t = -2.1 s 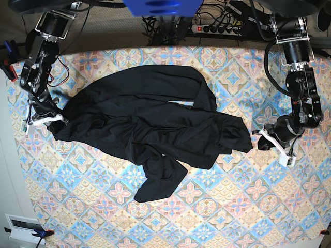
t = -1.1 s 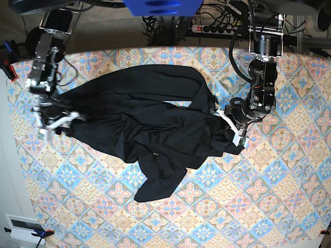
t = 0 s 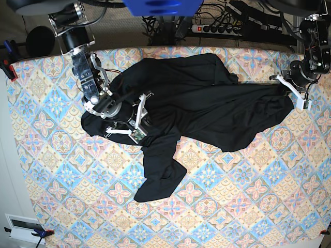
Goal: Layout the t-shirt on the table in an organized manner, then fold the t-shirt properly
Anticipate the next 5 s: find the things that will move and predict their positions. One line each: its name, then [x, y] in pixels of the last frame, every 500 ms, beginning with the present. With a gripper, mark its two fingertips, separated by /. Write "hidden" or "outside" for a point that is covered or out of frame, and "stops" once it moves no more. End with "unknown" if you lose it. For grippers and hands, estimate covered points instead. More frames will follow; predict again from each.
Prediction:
black long-sleeved t-shirt: [184, 110] [184, 110] [185, 110] [185, 110] [186, 110] [186, 110] [186, 110] [185, 112] [185, 120] stops
robot's left gripper: [280, 95]/[279, 95] [276, 118]/[267, 116] [206, 146]/[197, 144] [167, 137]/[159, 133] [180, 190]/[180, 190] [173, 164]/[170, 164] [177, 140]/[164, 136] [159, 150]/[159, 149] [184, 199]/[183, 199] [215, 210]/[211, 210] [225, 195]/[213, 196]
robot's right gripper: [148, 120]/[142, 125] [152, 122]/[141, 132] [129, 119]/[117, 127] [116, 118]/[103, 125] [116, 111]/[104, 116] [116, 110]/[104, 115] [116, 109]/[104, 115] [116, 109]/[104, 115] [131, 97]/[120, 103] [129, 101]/[122, 104] [128, 108]/[122, 111]

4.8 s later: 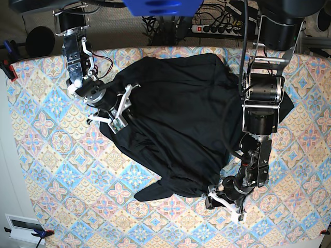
black long-sleeved t-shirt: [185, 122] [187, 122] [187, 122] [186, 122] [176, 120] [163, 118] [151, 116] [150, 116] [149, 116] [149, 116] [145, 119]
robot's left gripper: [219, 206]/[206, 207] [244, 175]/[235, 176] [266, 147]/[259, 148] [264, 144]/[257, 146] [263, 145]/[256, 146] [262, 145]/[255, 147] [248, 131]/[240, 131] [249, 129]/[241, 129] [249, 128]/[241, 127] [245, 128]/[237, 128] [244, 127]/[237, 127]
robot's right gripper: [131, 113]/[125, 117] [139, 129]/[129, 136] [140, 138]/[130, 145] [132, 141]/[131, 142] [98, 148]/[97, 148] [53, 136]/[53, 136] [41, 138]/[34, 139] [90, 162]/[82, 167] [97, 140]/[86, 150] [105, 133]/[100, 138] [84, 164]/[84, 164]

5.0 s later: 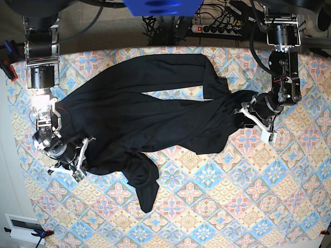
black long-sleeved t-shirt: [145, 119] [139, 124] [134, 128] [133, 128] [134, 128] [152, 135] [175, 142] [178, 143] [179, 142] [179, 142] [183, 139]
robot's left gripper: [244, 127]/[237, 127] [244, 125]/[236, 125] [241, 133]/[234, 133] [217, 158]/[209, 159] [194, 156]/[191, 156] [238, 180]/[238, 180] [275, 193]/[272, 193] [270, 157]/[259, 160] [239, 119]/[229, 120] [241, 119]/[241, 119] [287, 120]/[287, 120]
robot's right gripper: [84, 164]/[84, 164] [49, 190]/[48, 191] [65, 190]/[56, 193] [100, 155]/[91, 160] [100, 136]/[90, 141] [103, 141]/[94, 145] [122, 117]/[115, 124] [124, 106]/[117, 112] stops

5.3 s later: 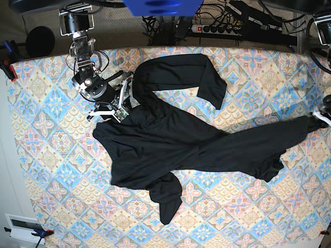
black long-sleeved t-shirt: [186, 137] [197, 133] [197, 133] [197, 133] [197, 133] [190, 133] [168, 132] [161, 131] stops
robot's left gripper: [321, 127]/[321, 127] [329, 133]/[328, 134] [315, 127]/[307, 130] [302, 126]/[295, 128] [290, 122]/[282, 125] [281, 125]/[275, 126] [282, 157]/[277, 159] [241, 160]/[227, 159] [229, 186]/[229, 186] [255, 217]/[255, 217] [253, 159]/[241, 157]
robot's right gripper: [125, 107]/[117, 113] [117, 108]/[109, 114] [114, 134]/[105, 139] [114, 133]/[105, 136] [122, 127]/[114, 129] [104, 141]/[103, 141] [61, 129]/[60, 129] stops

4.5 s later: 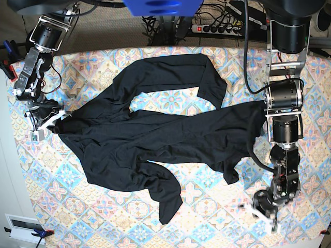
black long-sleeved t-shirt: [161, 131] [161, 131] [162, 132] [164, 136] [166, 139] [168, 144] [165, 144] [157, 139] stops
robot's left gripper: [255, 217]/[255, 217] [253, 159]/[241, 157] [243, 146]/[232, 143] [236, 153]/[235, 153] [252, 197]/[251, 196] [268, 224]/[267, 224] [276, 227]/[275, 227] [259, 212]/[250, 213] [262, 151]/[253, 151] [246, 148]/[244, 148] [263, 174]/[263, 174]
robot's right gripper: [61, 128]/[60, 128] [61, 129]/[61, 129] [61, 129]/[61, 129] [62, 128]/[61, 128] [62, 129]/[61, 129] [61, 128]/[60, 128] [50, 123]/[49, 122] [50, 121]/[49, 121] [61, 121]/[60, 121] stops

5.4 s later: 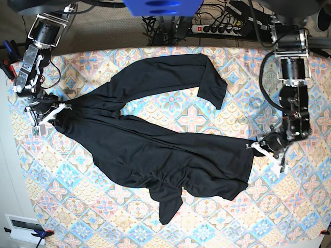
black long-sleeved t-shirt: [157, 139] [157, 139] [156, 139] [160, 139] [162, 138] [156, 139] [154, 139] [154, 139] [156, 139] [164, 139] [170, 139]
robot's left gripper: [259, 155]/[255, 155] [256, 146]/[246, 149] [228, 153]/[228, 153] [268, 157]/[267, 158] [252, 164]/[252, 165] [250, 205]/[247, 207] [248, 158]/[244, 159] [241, 142]/[230, 145] [229, 143]/[229, 143] [275, 158]/[275, 159] [293, 172]/[292, 173]
robot's right gripper: [61, 121]/[60, 121] [61, 121]/[61, 121] [61, 120]/[60, 120] [62, 122]/[61, 122] [69, 121]/[69, 121] [43, 134]/[42, 134] [57, 132]/[56, 132] [59, 133]/[59, 133] [60, 132]/[59, 133] [59, 138]/[58, 138] [66, 131]/[65, 131]

